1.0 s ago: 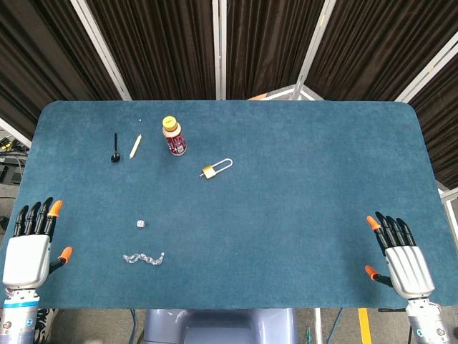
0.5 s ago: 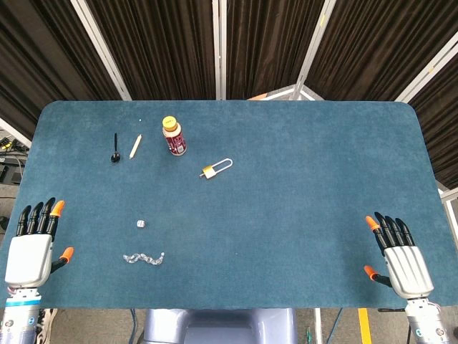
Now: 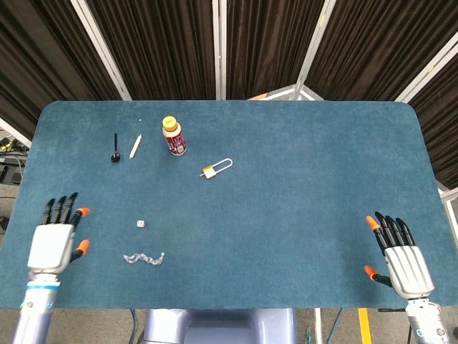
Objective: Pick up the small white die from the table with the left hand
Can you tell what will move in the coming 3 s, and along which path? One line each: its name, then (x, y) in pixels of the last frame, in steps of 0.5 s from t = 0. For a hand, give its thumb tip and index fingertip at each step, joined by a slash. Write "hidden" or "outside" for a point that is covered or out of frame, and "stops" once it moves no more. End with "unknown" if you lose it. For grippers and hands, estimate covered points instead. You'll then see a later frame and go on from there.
small white die: (141, 224) (141, 224) (141, 224) (141, 224) (141, 224) (147, 218) (158, 206)
left robot hand: (87, 242)/(88, 211) (116, 234)/(119, 215) (131, 231)/(135, 215) (139, 231)/(142, 219) (139, 231)/(142, 219) (146, 222)/(149, 215) (155, 210)/(159, 201)

